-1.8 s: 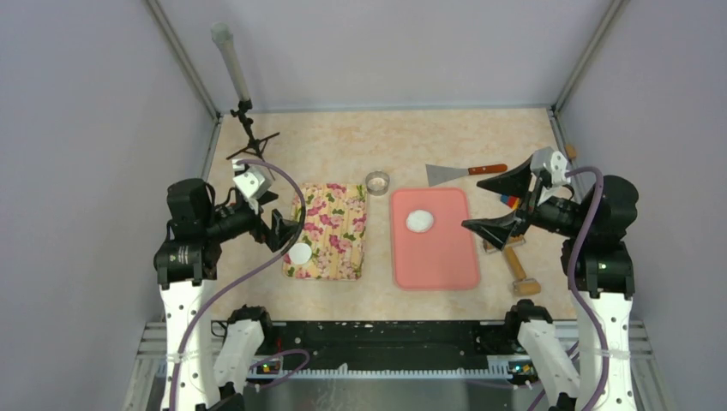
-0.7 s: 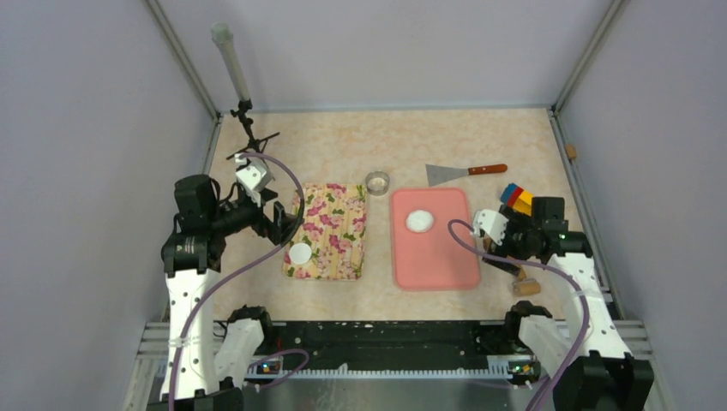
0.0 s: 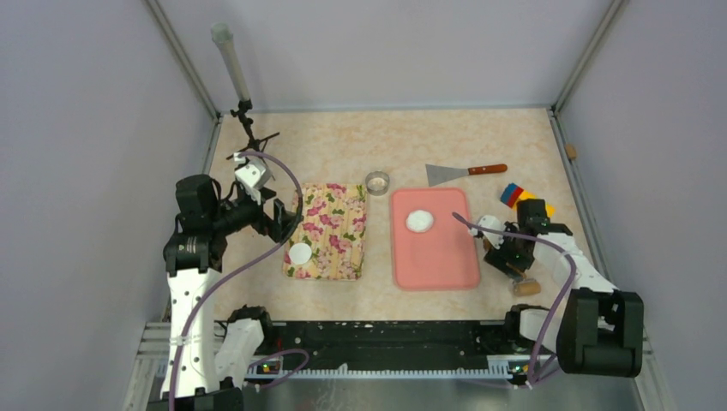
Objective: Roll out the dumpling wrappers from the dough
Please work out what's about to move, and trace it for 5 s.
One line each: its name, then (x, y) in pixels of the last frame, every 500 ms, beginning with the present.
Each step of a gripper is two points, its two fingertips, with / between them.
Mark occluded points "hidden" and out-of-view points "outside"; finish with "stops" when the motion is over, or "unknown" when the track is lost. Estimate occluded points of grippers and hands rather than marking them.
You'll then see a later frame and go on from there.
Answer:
wooden double-ended roller: (513, 263) (522, 252) (498, 218) (466, 216) (456, 227) (456, 222) (457, 220) (456, 220) (451, 220) (426, 197) (406, 178)
robot's left gripper: (278, 193)/(303, 215) (277, 192)/(302, 214) (297, 140)/(322, 164) (390, 130)/(407, 148) (436, 196)/(450, 210) (438, 213)/(446, 224) (434, 225)/(439, 232) (433, 220)/(440, 231) (440, 226)/(440, 226) (410, 208)/(410, 208) (381, 188)/(381, 188)
robot's right gripper: (508, 275)/(520, 254) (518, 259)/(521, 254) (518, 193)/(523, 187) (455, 228)/(455, 223) (452, 221)/(451, 217) (454, 214)/(452, 211) (455, 217)/(453, 214) (454, 216)/(453, 213) (453, 218)/(452, 215) (443, 203)/(453, 171) (437, 183)/(455, 139)

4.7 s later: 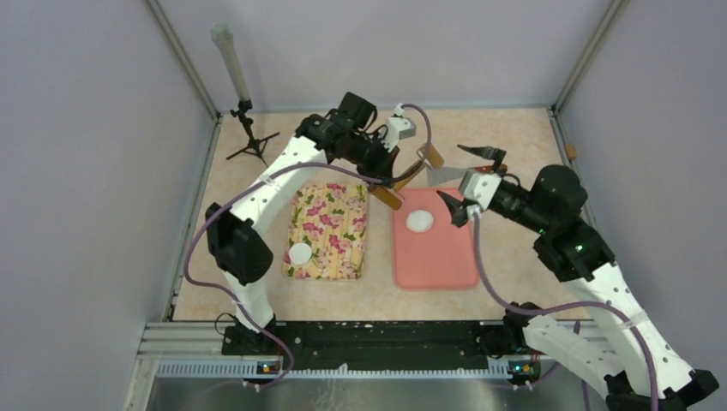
wooden double-ended roller: (407, 177) (406, 179) (405, 182) (407, 184) (410, 187) (415, 187) (429, 179) (429, 194) (428, 197) (427, 202) (424, 210)
robot's left gripper: (393, 186)/(393, 186) (378, 194)/(378, 194) (388, 194)/(388, 194) (394, 196)/(394, 196) (398, 200)/(398, 200) (384, 175)/(390, 196) (356, 181)/(378, 191) (369, 193)/(393, 197) (371, 200)/(395, 204) stops
robot's right gripper: (437, 188)/(457, 145) (427, 203)/(437, 165) (414, 200)/(413, 173) (410, 196)/(406, 173) (404, 185)/(403, 179) (410, 184)/(410, 177) (421, 177)/(426, 171) (420, 192)/(425, 187) (417, 196)/(422, 191) (415, 202)/(420, 196) (413, 211)/(417, 205)

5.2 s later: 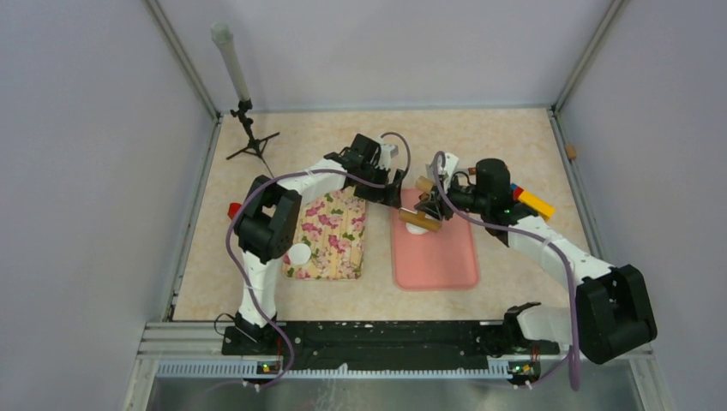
wooden double-ended roller: (425, 205) (425, 209) (425, 209) (425, 208) (425, 209) (425, 219) (428, 208) (429, 199) (429, 203) (434, 202) (442, 198)
robot's left gripper: (378, 201)/(401, 207) (380, 205)/(402, 213) (377, 202)/(397, 209) (368, 195)/(388, 198) (372, 195)/(390, 198) (373, 195)/(390, 197) (363, 186)/(380, 189) (356, 186)/(373, 192) (357, 186)/(374, 192) (361, 184)/(380, 187) (387, 201)/(411, 206)
robot's right gripper: (415, 204)/(419, 197) (415, 210)/(418, 204) (419, 207)/(423, 200) (417, 205)/(421, 198) (416, 212)/(420, 205) (415, 219)/(419, 212) (418, 198)/(422, 192) (421, 200)/(427, 197) (421, 202)/(427, 200) (428, 197)/(434, 193) (431, 195)/(438, 190)

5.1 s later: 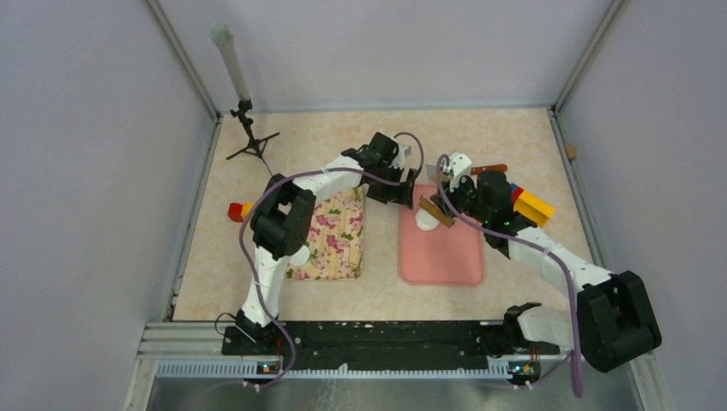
wooden double-ended roller: (444, 198) (443, 198) (440, 194) (430, 192) (402, 186) (386, 188) (378, 191) (376, 193) stops
pink mat: (441, 235) (441, 235) (433, 236) (403, 239) (388, 231) stops
white dough lump: (428, 219) (428, 219) (421, 219) (396, 219) (380, 212) (376, 210) stops
floral tray: (324, 232) (324, 232) (323, 232) (319, 231) (311, 230) stops
round white wrapper: (298, 254) (298, 254) (297, 254) (291, 253) (280, 250) stops
robot's left gripper: (388, 202)/(411, 207) (388, 201)/(405, 204) (396, 205)/(398, 206) (371, 202)/(372, 202) (353, 198)/(353, 198) stops
robot's right gripper: (432, 195)/(438, 190) (431, 196)/(437, 191) (429, 192)/(435, 187) (419, 193)/(425, 187) (390, 194)/(395, 188) (375, 186)/(380, 181) (372, 190)/(378, 185) (371, 191)/(376, 186) (371, 193)/(376, 188) stops

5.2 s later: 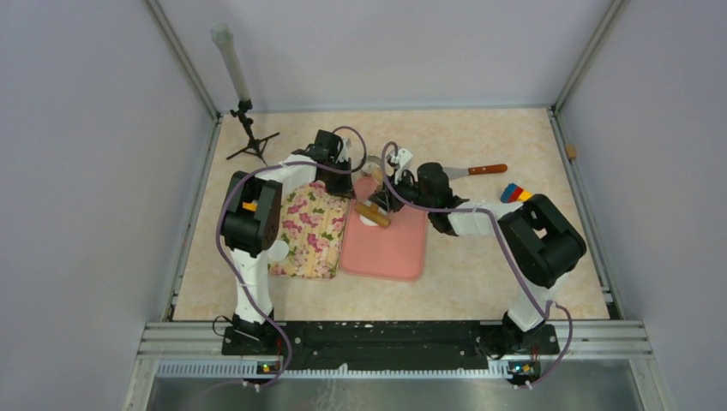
wooden double-ended roller: (374, 198) (375, 201) (378, 206) (380, 211) (383, 206) (384, 199) (384, 200) (384, 206) (384, 212) (385, 222) (392, 207)
robot's right gripper: (369, 199)/(374, 195) (370, 203)/(374, 198) (370, 207)/(374, 202) (372, 211)/(376, 206) (374, 198)/(378, 193) (379, 192)/(384, 187) (375, 207)/(379, 202) (377, 214)/(380, 208) (377, 218)/(380, 211) (378, 227)/(380, 220) (383, 205)/(387, 200)

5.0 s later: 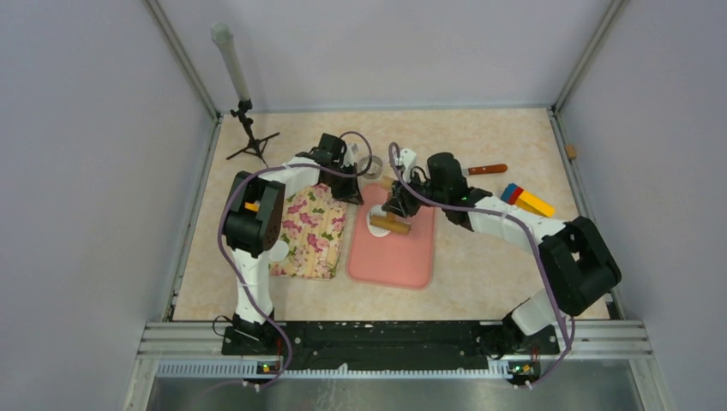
wooden double-ended roller: (392, 207) (393, 192) (392, 195) (391, 199) (390, 201) (388, 202) (386, 203) (384, 204) (383, 206) stops
robot's right gripper: (383, 206)/(387, 200) (382, 189)/(387, 185) (383, 195)/(388, 190) (380, 199)/(385, 194) (380, 201)/(385, 196) (378, 203)/(383, 198) (377, 205)/(382, 200) (375, 207)/(380, 201) (374, 209)/(378, 203) stops

